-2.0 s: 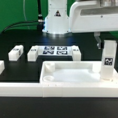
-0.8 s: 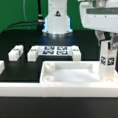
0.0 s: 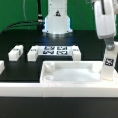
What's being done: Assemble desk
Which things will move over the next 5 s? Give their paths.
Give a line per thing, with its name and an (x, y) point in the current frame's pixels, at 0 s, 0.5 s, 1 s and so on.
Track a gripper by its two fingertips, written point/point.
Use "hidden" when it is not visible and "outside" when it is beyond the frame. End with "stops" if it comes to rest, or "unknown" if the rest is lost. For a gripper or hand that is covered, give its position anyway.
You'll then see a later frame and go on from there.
gripper: (110, 46)/(111, 49) (114, 47)/(111, 49) (111, 45)/(113, 51) (103, 45)/(117, 49) (99, 45)/outside (97, 47)/outside (98, 49)/outside (100, 53)/(115, 47) (102, 52)/(111, 48) (103, 51)/(111, 49) (103, 51)/(114, 50)

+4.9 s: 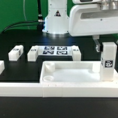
white desk leg: (108, 62) (107, 62) (106, 62) (108, 61) (108, 61) (108, 61) (108, 61) (107, 61) (106, 61) stops
gripper: (103, 51)/(113, 50) (103, 50)/(114, 51) (104, 50)/(113, 51) (111, 50)/(116, 52) (113, 49)/(116, 52) (108, 48)/outside (104, 49)/outside (97, 47)/outside (95, 49)/outside (101, 49)/(112, 49) (103, 49)/(114, 50)

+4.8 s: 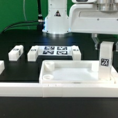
white desk leg: (105, 61) (107, 61) (108, 61) (108, 61) (108, 61) (108, 61) (108, 61) (107, 61) (104, 61) (91, 61) (94, 61)
white desk top: (77, 72) (77, 72) (77, 72) (77, 72) (77, 72) (77, 72) (77, 72) (77, 72) (74, 72) (68, 70) (68, 71)
gripper: (101, 49)/(113, 50) (105, 48)/(114, 51) (108, 48)/(113, 52) (108, 48)/(113, 52) (103, 48)/outside (98, 49)/outside (96, 51)/outside (103, 51)/(115, 51) (100, 51)/(111, 51) (87, 50)/(97, 52) (85, 46)/(107, 50)

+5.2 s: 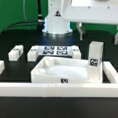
gripper: (87, 39)/(112, 41) (86, 33)/(110, 35) (83, 31)/(107, 31) (80, 33)/(103, 33) (79, 41)/(98, 41) (75, 45)/(94, 45) (64, 47)/(82, 46) (65, 47)/(83, 46) (65, 47)/(82, 46) (65, 49)/(82, 49) (67, 51)/(84, 51)

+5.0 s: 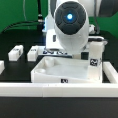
white desk leg: (76, 53) hidden hidden hidden (69, 43) (69, 43) (69, 42) (69, 42) (66, 43) (62, 44) (57, 44)
gripper: (67, 51)/(84, 51) (66, 52)/(82, 53) (65, 54)/(82, 55) (70, 55)/(77, 55) (67, 49)/(75, 49) (65, 43)/(72, 43) (62, 41)/(71, 40) (63, 34)/(72, 33) (62, 25)/(72, 24) (56, 28)/(66, 27) (52, 26)/(62, 25)

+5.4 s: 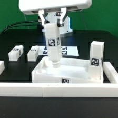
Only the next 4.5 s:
white desk leg: (53, 44) (46, 45) (39, 46) (37, 47) (40, 49) (39, 50) (39, 51) (40, 53) (40, 55) (42, 55)
gripper: (49, 27)/(59, 26) (40, 28)/(50, 28) (27, 27)/(37, 28) (31, 31)/(41, 31) (36, 32)/(46, 32) (32, 33)/(42, 33) (33, 33)/(43, 34) (35, 35)/(45, 36) (36, 38)/(46, 39) (32, 38)/(49, 39)

